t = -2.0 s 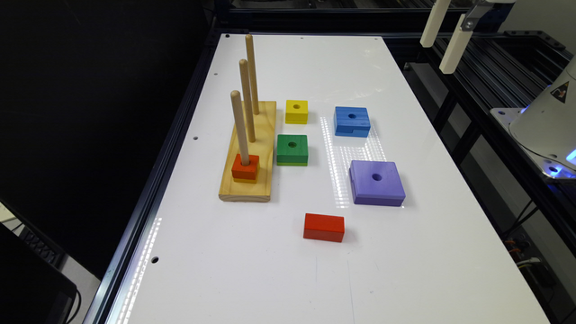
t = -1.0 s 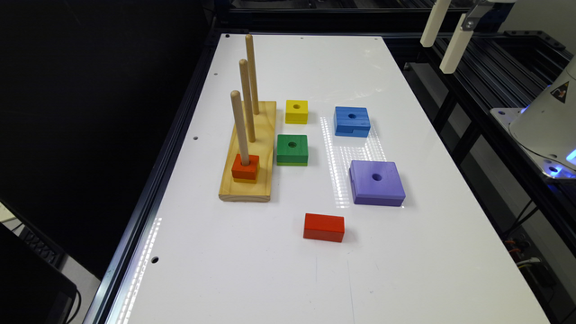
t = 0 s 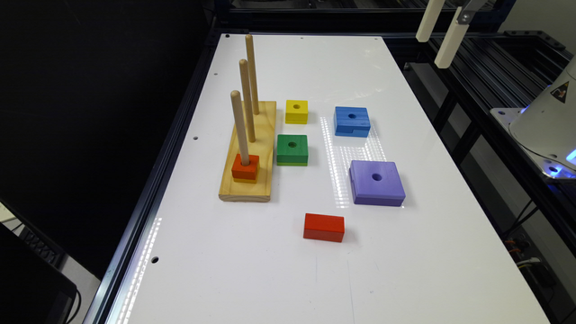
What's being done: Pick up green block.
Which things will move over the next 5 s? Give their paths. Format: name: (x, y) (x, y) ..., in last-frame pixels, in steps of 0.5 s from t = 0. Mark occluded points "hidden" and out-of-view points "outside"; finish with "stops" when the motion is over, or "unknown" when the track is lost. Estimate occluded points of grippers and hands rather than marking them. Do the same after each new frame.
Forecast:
gripper: (427, 49) (415, 48) (394, 51) (387, 52) (375, 49) (358, 54) (354, 58) (345, 64) (330, 67) (315, 70) (315, 71)

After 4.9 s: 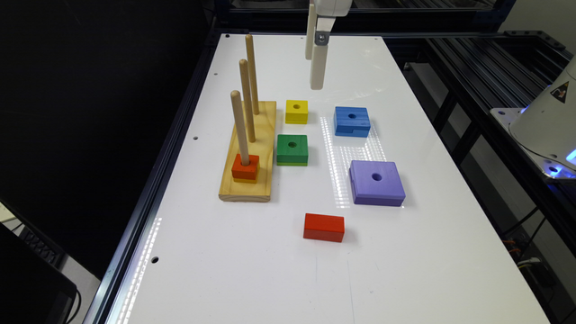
gripper: (314, 71) (314, 78) (314, 79) (308, 100) (308, 103) (307, 112) (304, 112) (302, 125) (301, 126) (300, 137) (300, 137)

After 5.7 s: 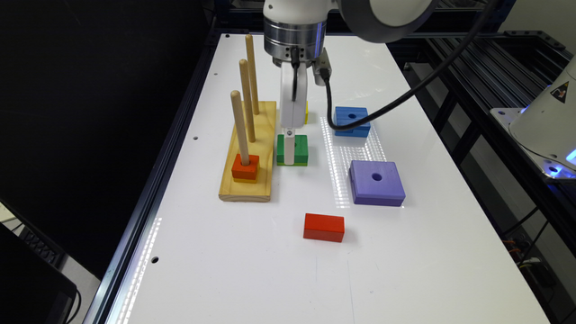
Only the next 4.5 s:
green block: (292, 150) (292, 150) (292, 150) (293, 147) (293, 133) (294, 119) (296, 99) (300, 75) (302, 61) (305, 53)
gripper: (291, 141) (290, 149) (290, 149) (290, 147) (289, 141) (289, 116) (290, 105) (295, 87) (299, 62) (298, 57)

